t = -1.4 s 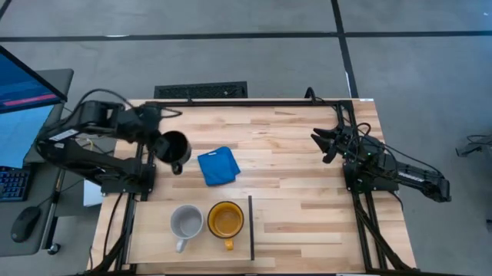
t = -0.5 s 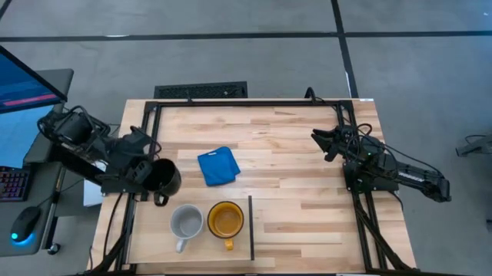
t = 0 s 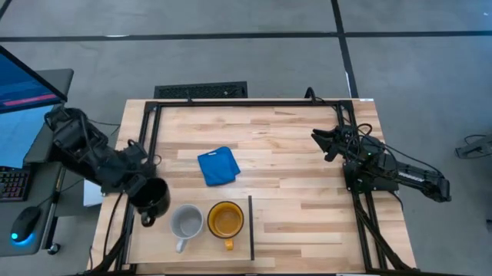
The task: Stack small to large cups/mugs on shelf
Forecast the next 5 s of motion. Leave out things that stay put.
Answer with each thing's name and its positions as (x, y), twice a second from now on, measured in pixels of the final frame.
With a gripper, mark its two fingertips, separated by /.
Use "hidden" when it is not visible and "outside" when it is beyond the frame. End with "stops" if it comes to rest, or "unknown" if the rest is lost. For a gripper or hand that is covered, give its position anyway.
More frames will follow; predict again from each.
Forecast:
black mug: (151, 199) (150, 205) (149, 212) (148, 218) (148, 221) stops
robot's left gripper: (147, 185)/(147, 186) (142, 199)/(142, 199) (137, 209)/(138, 209) (141, 206)/(142, 207) (140, 209)/(141, 211) (140, 209)/(142, 210) (140, 209)/(141, 210) (139, 207)/(142, 213) (140, 206)/(145, 212) (139, 208)/(143, 215) (139, 202)/(144, 209)

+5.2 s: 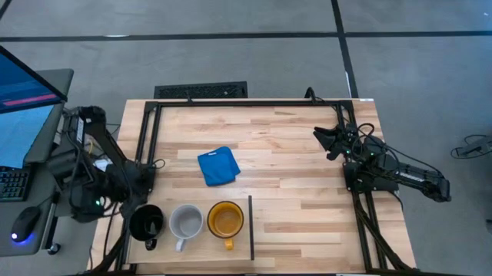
robot's left gripper: (143, 196)/(147, 203) (158, 154)/(158, 163) (160, 159)/(160, 168) (173, 174)/(172, 183) (194, 149)/(195, 159) (198, 129)/(199, 138) (194, 125)/(197, 133) (185, 133)/(187, 140) (187, 136)/(189, 142) stops

